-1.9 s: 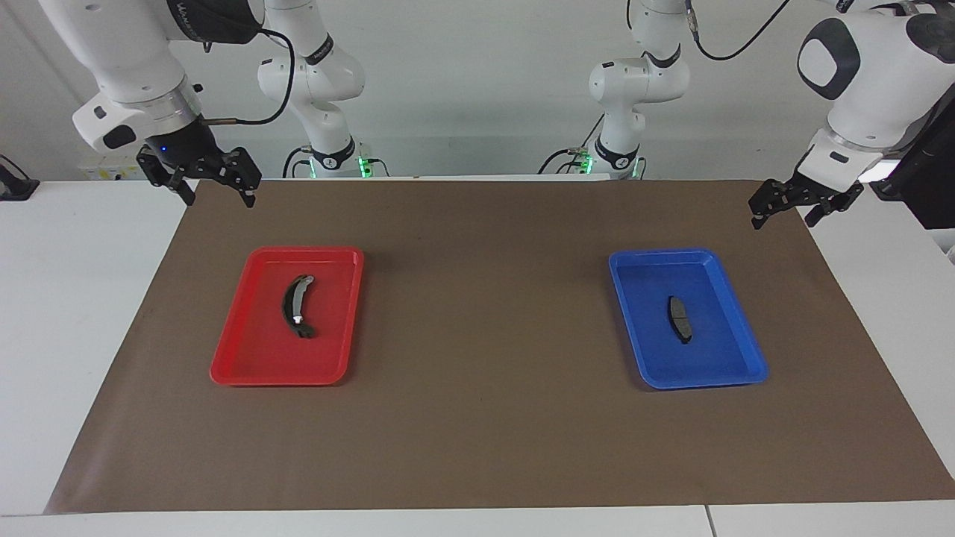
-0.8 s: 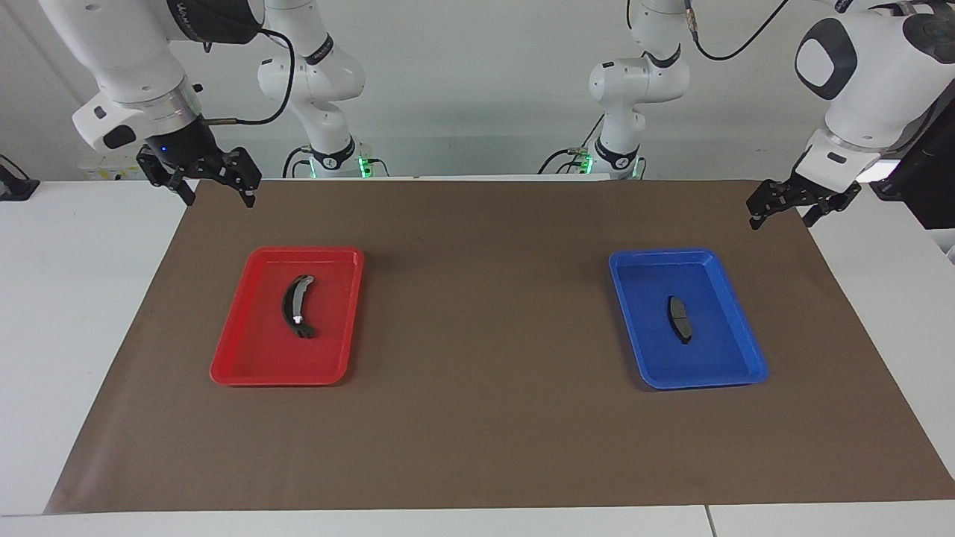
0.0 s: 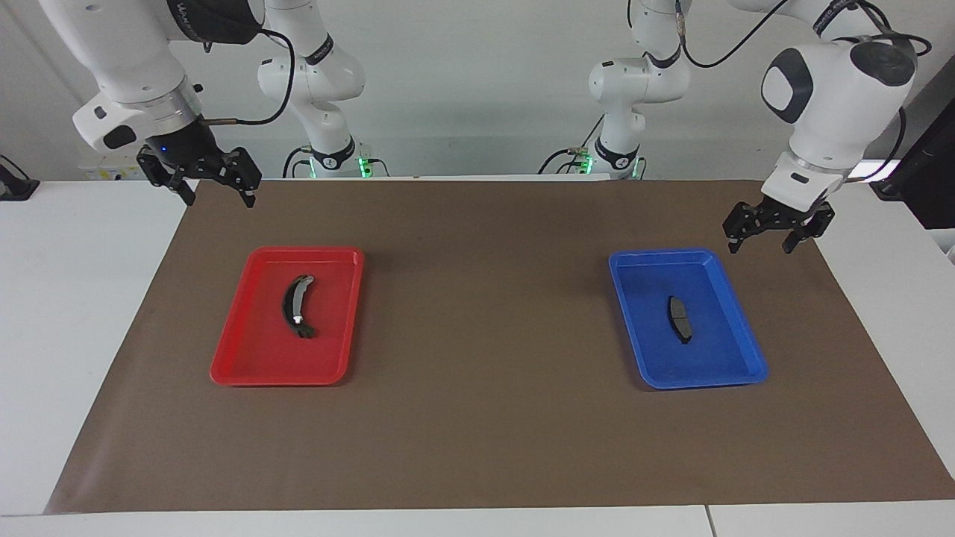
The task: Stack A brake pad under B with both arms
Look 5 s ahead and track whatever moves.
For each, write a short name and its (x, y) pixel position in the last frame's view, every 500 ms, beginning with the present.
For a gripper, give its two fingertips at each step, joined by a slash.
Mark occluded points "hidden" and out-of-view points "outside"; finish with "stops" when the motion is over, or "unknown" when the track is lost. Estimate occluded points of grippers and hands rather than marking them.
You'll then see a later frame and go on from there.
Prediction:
small dark brake pad: (680, 318) (680, 318) (680, 318) (680, 318) (683, 319) (674, 311) (588, 312) (530, 313) (520, 314) stops
curved brake pad with grey stripe: (298, 306) (298, 306) (298, 306) (298, 306) (298, 306) (298, 306) (297, 306) (296, 305) (299, 303) (352, 300) (432, 302)
robot's left gripper: (740, 247)/(791, 246) (710, 287)/(757, 287) (684, 313)/(728, 315) (671, 314)/(712, 316) (677, 320)/(696, 320) (670, 307)/(688, 308) (578, 307)/(596, 308) (520, 312)/(536, 313) (508, 308)/(535, 310) (536, 304)/(577, 304) (650, 285)/(695, 283)
robot's right gripper: (191, 200)/(247, 202) (197, 202)/(251, 204) (228, 239)/(276, 240) (261, 296)/(305, 291) (262, 304)/(304, 297) (270, 309)/(310, 302) (276, 310)/(307, 305) (282, 309)/(301, 306) (280, 306)/(300, 304) (342, 300)/(362, 299) (421, 299)/(441, 299)

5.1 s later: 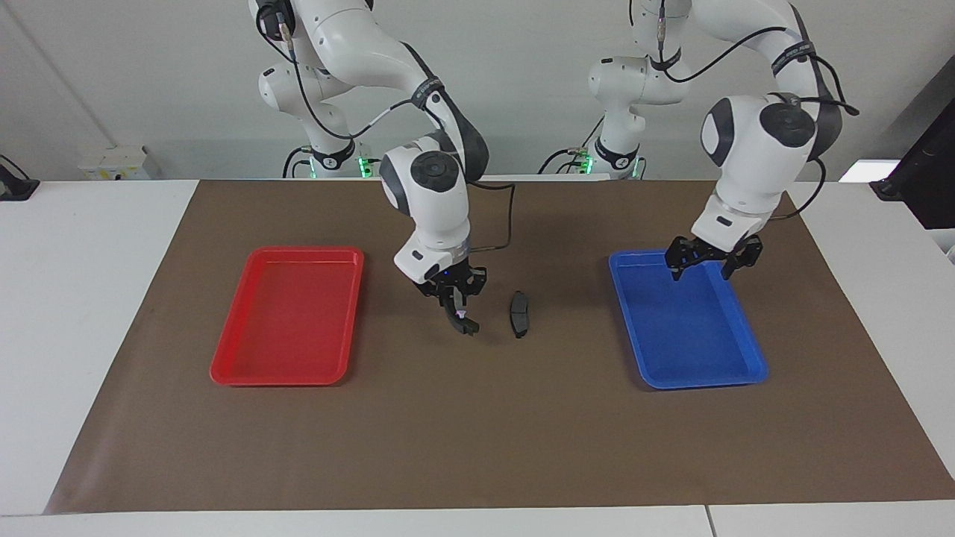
curved brake pad with grey stripe: (457, 303) (500, 304) (509, 304) (512, 305) stops
robot's left gripper: (679, 276)/(725, 275) (736, 241)/(785, 242) (746, 231)/(796, 232) stops
robot's right gripper: (443, 304)/(462, 303) (483, 305)/(501, 306) (492, 306)/(510, 306) (497, 308)/(515, 308) (500, 309)/(518, 309) (501, 308)/(519, 308) (502, 307)/(520, 308) (492, 304)/(530, 305) (458, 296)/(501, 300) (334, 277)/(382, 284) (232, 233)/(284, 240)

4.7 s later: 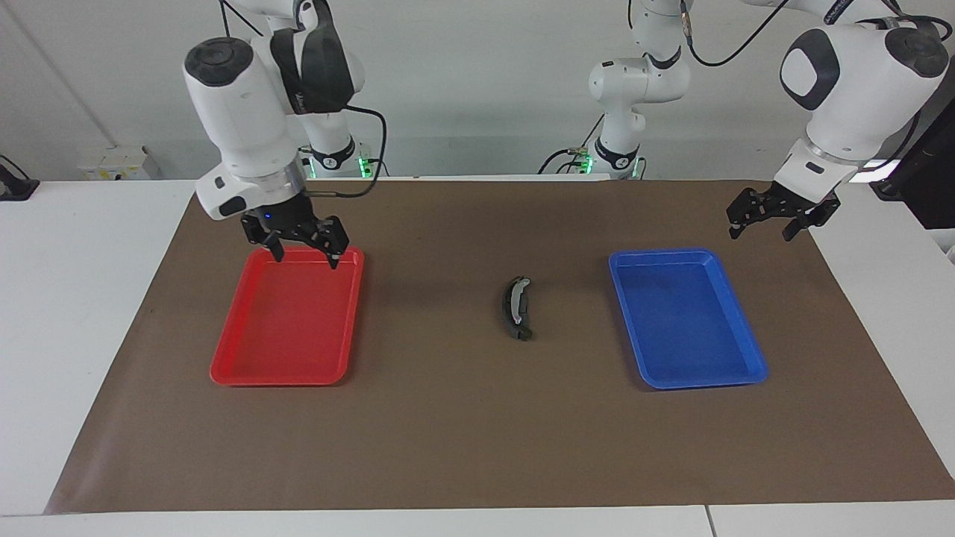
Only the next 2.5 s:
robot's right gripper: (280, 257)/(330, 264) (204, 214)/(255, 221) (201, 200)/(252, 207) stops

